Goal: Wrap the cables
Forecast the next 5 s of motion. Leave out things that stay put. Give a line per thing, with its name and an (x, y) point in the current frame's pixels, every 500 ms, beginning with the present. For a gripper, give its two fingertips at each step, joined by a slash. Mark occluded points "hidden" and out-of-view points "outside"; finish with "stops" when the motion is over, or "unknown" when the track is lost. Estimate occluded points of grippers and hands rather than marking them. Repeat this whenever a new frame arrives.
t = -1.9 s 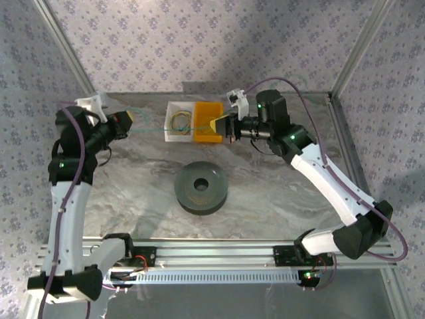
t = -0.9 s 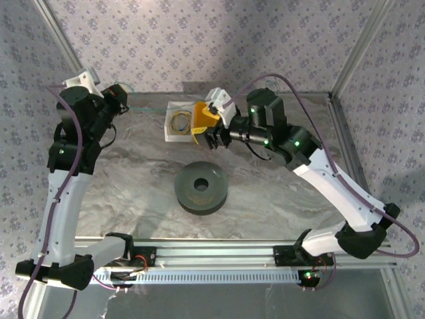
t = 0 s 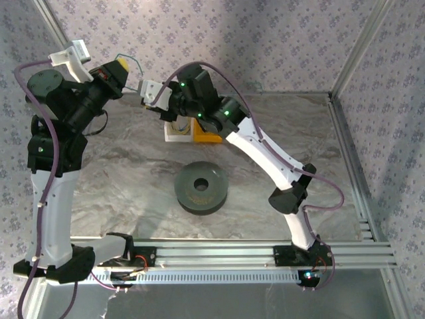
dark grey cable spool: (201, 187) (201, 187) (201, 187) (201, 187) (201, 187) (202, 187) (203, 188) (207, 186) (190, 174) (168, 162) (161, 158)
thin green cable: (183, 91) (185, 83) (201, 64) (211, 47) (222, 112) (229, 117) (233, 121) (235, 123) (238, 128) (241, 134) (239, 139)
robot's left gripper: (123, 62)/(124, 61) (122, 89)/(140, 82) (124, 113)/(147, 107) (136, 134)/(157, 127) (150, 156)/(168, 151) (171, 174)/(184, 171) (178, 177)/(188, 174) (187, 174)/(189, 173) (180, 167)/(181, 167) (160, 145)/(160, 145) (161, 142)/(166, 143)
robot's right gripper: (146, 101)/(147, 95) (163, 85)/(163, 84) (189, 37)/(189, 36) (204, 10)/(205, 9) (202, 99)/(202, 98) (213, 118)/(213, 117) (212, 120)/(213, 119) (213, 124)/(214, 123) (218, 126)/(218, 125) (215, 133)/(215, 132) (208, 138)/(208, 137)

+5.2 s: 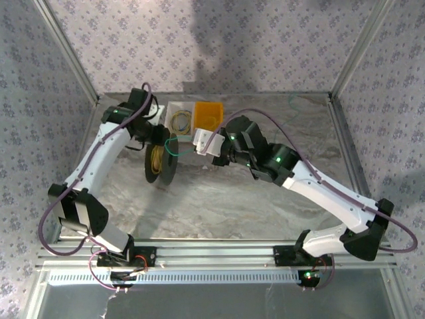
dark grey cable spool: (161, 158) (161, 161) (161, 164) (161, 162) (161, 161) (161, 162) (161, 162) (163, 160) (168, 163) (165, 163) (163, 163)
thin green cable: (238, 141) (234, 146) (228, 148) (224, 144) (222, 140) (222, 140) (221, 139) (221, 136) (221, 135) (218, 135) (216, 135)
robot's left gripper: (158, 139)/(166, 140) (127, 136)/(143, 135) (137, 151)/(152, 148) (146, 159)/(157, 156) (147, 161)/(157, 159) (148, 165)/(157, 164) (149, 167)/(158, 166) (150, 167)/(155, 166) (152, 168)/(154, 168) (150, 166)/(151, 166) (149, 164)/(150, 164)
robot's right gripper: (203, 141)/(204, 140) (191, 150)/(191, 149) (178, 167)/(178, 166) (174, 161)/(174, 161) (174, 155)/(174, 154) stops

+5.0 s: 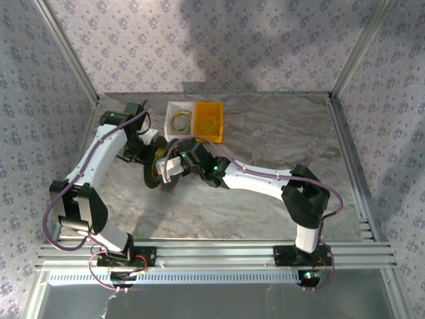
thin green cable: (216, 135) (216, 134) (216, 134) (216, 133) (215, 132) (213, 131) (211, 131) (208, 132) stops
robot's left gripper: (149, 164)/(150, 164) (148, 163)/(153, 165) (146, 162)/(158, 165) (146, 164)/(159, 167) (145, 159)/(159, 162) (146, 156)/(158, 160) (144, 153)/(158, 157) (136, 149)/(152, 152) (135, 151)/(151, 152) (138, 153)/(151, 155) (135, 153)/(151, 157)
robot's right gripper: (171, 153)/(171, 152) (170, 152)/(170, 152) (169, 153)/(169, 152) (168, 153)/(167, 152) (166, 152)/(166, 152) (164, 151)/(164, 151) stops

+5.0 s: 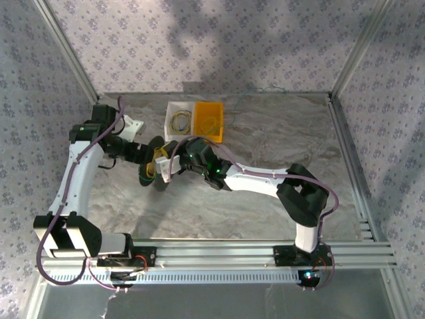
dark grey cable spool: (159, 163) (159, 163) (158, 163) (158, 162) (158, 157) (157, 143) (159, 137) (161, 132) (165, 132) (171, 136) (178, 134)
thin green cable: (207, 132) (207, 132) (207, 132) (207, 133) (211, 139) (224, 153) (225, 150) (225, 146) (225, 130) (225, 105) (227, 121)
robot's left gripper: (135, 153)/(151, 157) (136, 157)/(154, 164) (138, 156)/(154, 162) (142, 155)/(152, 158) (144, 154)/(145, 154) (140, 134)/(141, 134) (140, 124)/(141, 124) (143, 131)/(143, 131) (139, 137)/(140, 138) (148, 144)/(149, 144) (167, 138)/(168, 139)
robot's right gripper: (163, 149)/(163, 149) (163, 148)/(163, 148) (162, 149)/(162, 148) (162, 149)/(162, 148) (165, 157)/(165, 156) (182, 175)/(182, 174) (189, 163)/(190, 162) (203, 147)/(204, 144) (220, 139)/(220, 139) (218, 85)/(219, 85) (201, 96)/(201, 96)

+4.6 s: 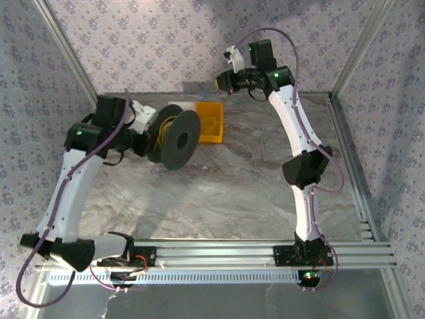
dark grey cable spool: (173, 137) (180, 133) (187, 130) (188, 124) (181, 114) (170, 103) (146, 77) (145, 64) (166, 85) (182, 123) (193, 128)
thin green cable: (224, 100) (228, 126) (232, 152) (236, 168) (242, 168) (238, 165) (221, 150) (215, 137) (222, 131) (233, 120) (243, 119)
robot's left gripper: (153, 142)/(154, 143) (167, 137)/(169, 137) (173, 134)/(174, 134) (172, 126)/(173, 126) (166, 117)/(167, 117) (160, 116)/(161, 116) (133, 93)/(134, 92) (134, 83)/(135, 82) (159, 94)/(159, 94) (159, 132)/(160, 132) (170, 137)/(171, 138)
robot's right gripper: (217, 82)/(218, 82) (194, 101)/(194, 101) (176, 131)/(177, 131) (179, 149)/(179, 149) (189, 141)/(190, 141) (184, 142)/(184, 142) (191, 156)/(196, 152) (206, 149)/(206, 149) (221, 138)/(221, 138) (233, 107)/(233, 107) (231, 107)/(231, 106)

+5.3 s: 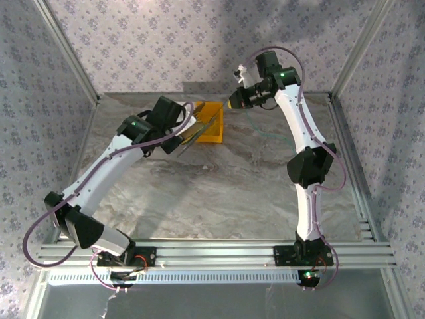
dark grey cable spool: (193, 127) (187, 119) (180, 112) (171, 106) (175, 101) (177, 100) (176, 94) (176, 84) (180, 62) (187, 52) (199, 89)
thin green cable: (243, 118) (236, 130) (227, 143) (225, 120) (220, 120) (220, 118) (215, 94) (207, 82) (194, 106) (204, 104) (226, 102)
robot's left gripper: (170, 135)/(171, 136) (166, 128)/(166, 129) (159, 115)/(160, 116) (153, 110)/(153, 111) (155, 104)/(156, 105) (157, 103)/(158, 104) (158, 104)/(159, 105) (158, 91)/(159, 92) (158, 78)/(160, 78) (173, 59)/(174, 59) (179, 110)/(180, 111)
robot's right gripper: (230, 105)/(231, 105) (208, 103)/(208, 103) (190, 115)/(193, 114) (202, 124)/(210, 119) (243, 112)/(259, 108) (249, 142)/(265, 142) (252, 145)/(252, 145) (236, 107)/(237, 107) (198, 164)/(198, 164) (208, 151)/(209, 150) (241, 122)/(242, 122)

